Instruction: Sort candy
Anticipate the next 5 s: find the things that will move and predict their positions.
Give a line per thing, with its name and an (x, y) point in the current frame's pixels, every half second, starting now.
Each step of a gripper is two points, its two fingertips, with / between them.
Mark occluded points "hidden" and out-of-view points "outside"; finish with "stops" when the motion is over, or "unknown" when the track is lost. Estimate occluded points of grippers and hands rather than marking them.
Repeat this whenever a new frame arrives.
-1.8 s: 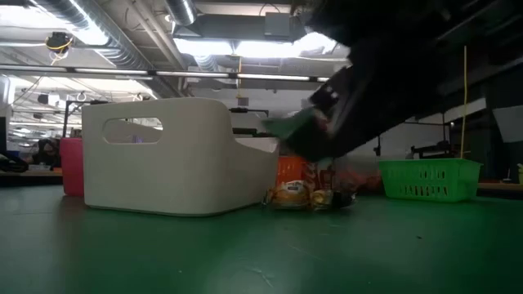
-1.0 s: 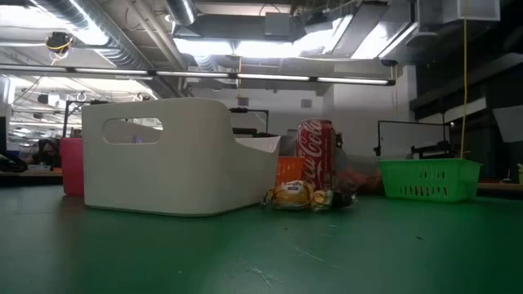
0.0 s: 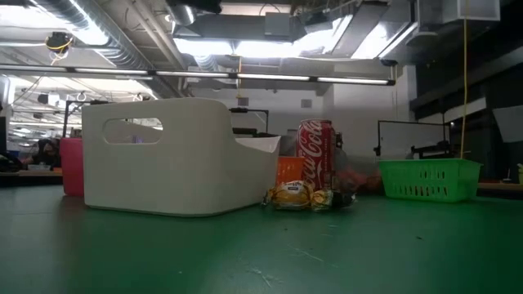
gold-wrapped chocolate pack: (299, 196) (299, 196) (299, 196) (299, 196) (299, 196) (299, 196) (299, 196) (302, 196) (306, 197) (324, 167) (369, 118)
robot's left gripper: (222, 7)/outside (167, 46)/(164, 38) (133, 56)/(126, 48) (125, 51)/(115, 42) (125, 41)/(113, 30) (125, 39)/(113, 28) (133, 51)/(123, 41) (134, 60)/(124, 52) stops
robot's right gripper: outside outside outside/(511, 52) outside/(385, 12) outside/(324, 32) (292, 60)/(282, 85) (286, 170)/(278, 162) (283, 192)/(277, 182) (292, 214)/(284, 202) (300, 189)/(294, 187) (384, 114)/(372, 115)

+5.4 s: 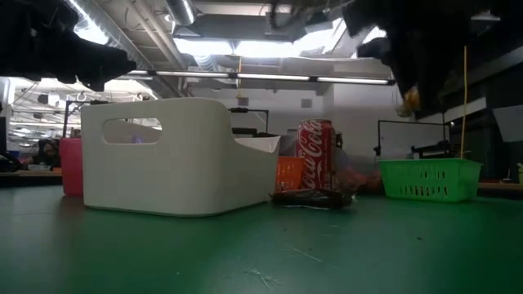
gold-wrapped chocolate pack: (417, 101) (454, 140) (454, 159) (440, 155) (432, 165) (427, 185) stops
robot's right gripper: (423, 103)/(411, 104) (458, 139)/(449, 137) (457, 157)/(447, 154) (437, 150)/(427, 147) (433, 149)/(418, 143) (404, 127)/(388, 117) (336, 77)/(329, 88) (325, 130)/(319, 137) (320, 180)/(311, 179) (315, 203)/(310, 195) (318, 202)/(314, 198)

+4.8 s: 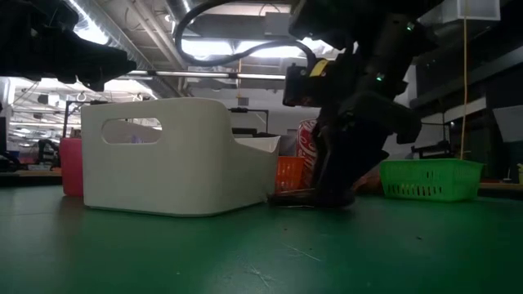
dark brown candy bar: (311, 198) (311, 197) (340, 174) (411, 144) (511, 109) hidden hidden hidden hidden hidden hidden
robot's right gripper: (317, 203)/(312, 196) (319, 203)/(316, 200) (347, 189)/(343, 187) (419, 130)/(407, 130) outside outside outside outside outside (421, 141)/(415, 142) (331, 88)/(326, 92)

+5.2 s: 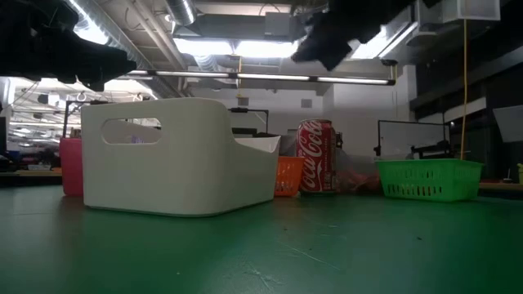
robot's right gripper: (300, 50)/(296, 56) outside outside/(383, 0) (409, 61)/(409, 61) (419, 79)/(419, 79) (426, 103)/(426, 103) (412, 94)/(411, 94) (408, 112)/(408, 112) (407, 112)/(407, 112) (407, 112)/(407, 112) (408, 92)/(408, 92)

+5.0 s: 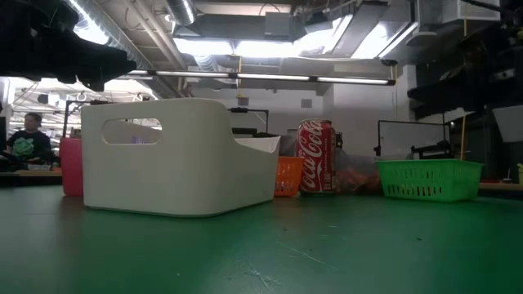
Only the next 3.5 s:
robot's right gripper: (408, 92)/(408, 92) (412, 75)/(411, 75) stops

